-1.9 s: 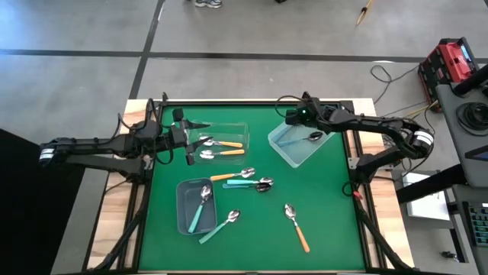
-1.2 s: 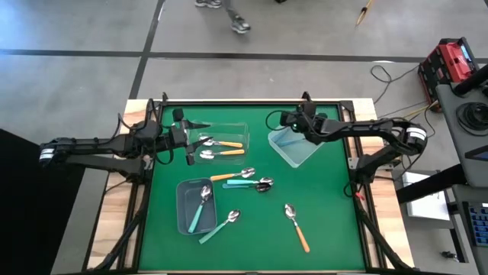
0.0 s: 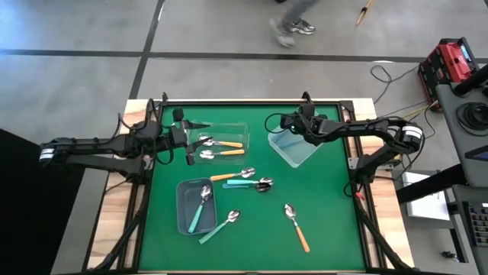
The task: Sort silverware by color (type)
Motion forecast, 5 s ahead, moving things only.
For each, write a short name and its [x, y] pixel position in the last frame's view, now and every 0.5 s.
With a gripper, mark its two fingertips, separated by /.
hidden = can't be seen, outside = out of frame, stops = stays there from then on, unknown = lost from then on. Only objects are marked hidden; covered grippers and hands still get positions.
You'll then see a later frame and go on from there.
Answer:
blue-handled spoon: [303, 127] [296, 134] [295, 134] [295, 134] [295, 134] hidden hidden hidden [295, 134] stops
robot's left gripper: [210, 126]/[212, 136] [210, 126]/[212, 136] [210, 126]/[212, 136] [210, 126]/[212, 136] [210, 126]/[212, 136] [210, 126]/[212, 136] [210, 126]/[212, 136] [210, 126]/[212, 135] [210, 125]/[213, 135] [214, 128]/[216, 138] [218, 139]/[219, 148]
robot's right gripper: [297, 113]/[299, 113] [293, 117]/[295, 117] [290, 129]/[292, 128] [292, 134]/[294, 134] [292, 142]/[294, 142] [293, 142]/[294, 141] [293, 134]/[295, 134] [272, 136]/[273, 135] [268, 168]/[269, 167] [273, 190]/[274, 188] [284, 205]/[288, 200]

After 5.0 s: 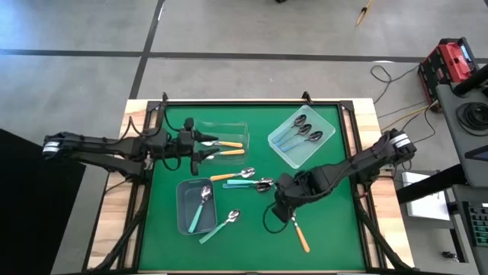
orange-handled spoon: [297, 227] [297, 227] [297, 227] [296, 228] [295, 229] [292, 223] [282, 204] [263, 173] [244, 144] [234, 125] [228, 118]
robot's left gripper: [218, 139]/[219, 148] [220, 139]/[222, 149] [220, 139]/[222, 148] [221, 139]/[222, 149] [223, 141]/[225, 150] [224, 141]/[225, 150] [222, 140]/[223, 149] [211, 126]/[214, 135] [194, 123]/[197, 133] [179, 116]/[184, 126] [174, 116]/[178, 126]
robot's right gripper: [284, 205]/[288, 200] [292, 222]/[298, 216] [294, 229]/[300, 223] [296, 231]/[302, 226] [297, 229]/[298, 228] [294, 224]/[295, 223] [283, 204]/[284, 203] [260, 172]/[261, 171] [240, 142]/[240, 140] [226, 119]/[227, 118] [218, 112]/[218, 111]

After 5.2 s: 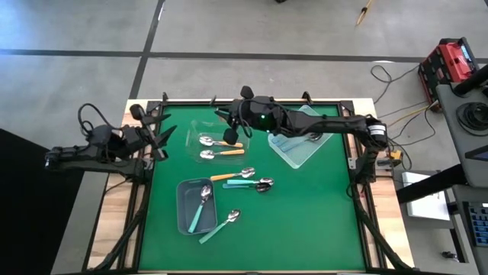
orange-handled spoon: [226, 116] [223, 119] [223, 123] [224, 124] [222, 122] [221, 119] [220, 117] [216, 114] [212, 115] [213, 125] [216, 134]
robot's left gripper: [172, 116]/[177, 125] [172, 113]/[178, 122] [184, 114]/[190, 123] [192, 111]/[197, 120] [206, 106]/[212, 116] [212, 105]/[217, 112] [214, 107]/[214, 107] [210, 105]/[210, 105] [199, 101]/[199, 101] [200, 113]/[200, 113] [201, 120]/[201, 120]
robot's right gripper: [216, 111]/[217, 109] [213, 114]/[213, 113] [214, 116]/[214, 115] [222, 117]/[223, 116] [223, 117]/[223, 116] [223, 117]/[224, 116] [222, 118]/[224, 115] [221, 118]/[224, 114] [221, 113]/[224, 109] [242, 108]/[244, 104] [259, 127]/[261, 123]

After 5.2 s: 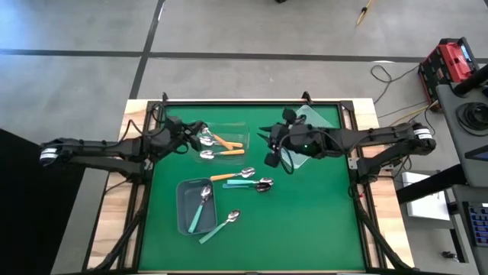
robot's left gripper: [202, 122]/[202, 122] [201, 120]/[201, 120] [199, 124]/[199, 124] [200, 126]/[200, 126] [200, 126]/[200, 126] [200, 126]/[202, 126] [194, 122]/[200, 124] [188, 118]/[196, 121] stops
robot's right gripper: [258, 132]/[259, 129] [239, 143]/[240, 139] [217, 142]/[219, 134] [211, 140]/[213, 131] [212, 136]/[213, 132] [213, 135]/[213, 134] [215, 135]/[216, 134] [216, 138]/[216, 137] [212, 142]/[212, 141] [213, 143]/[214, 142] [216, 143]/[216, 142]

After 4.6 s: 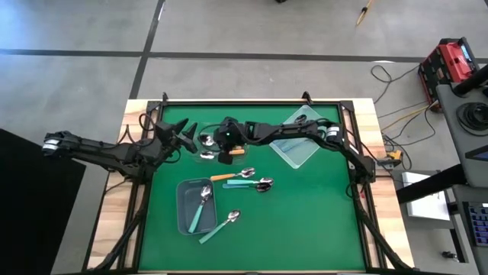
robot's left gripper: [189, 119]/[196, 123] [189, 119]/[196, 123] [192, 121]/[199, 126] [195, 132]/[202, 138] [201, 136]/[205, 144] [205, 135]/[207, 143] [207, 131]/[209, 143] [207, 133]/[210, 144] stops

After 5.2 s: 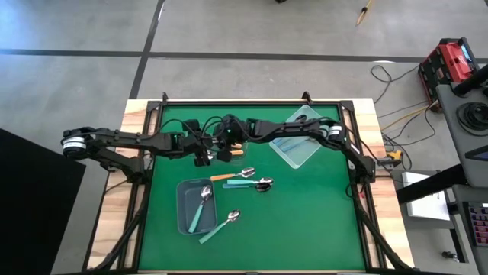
robot's left gripper: [206, 135]/[208, 143] [206, 136]/[208, 144] [208, 140]/[210, 148] [206, 141]/[208, 149] [206, 141]/[208, 148] [205, 138]/[207, 146] [204, 135]/[207, 145] [208, 132]/[212, 142] [218, 135]/[221, 146] [228, 150]/[231, 160] [230, 162]/[231, 173]
robot's right gripper: [214, 143]/[215, 137] [220, 138]/[221, 132] [236, 136]/[237, 129] [251, 146]/[251, 140] [259, 151]/[260, 145] [259, 153]/[260, 146] [259, 153]/[261, 147] [260, 154]/[261, 148] [257, 160]/[259, 154] [255, 175]/[256, 170] [255, 187]/[256, 183]

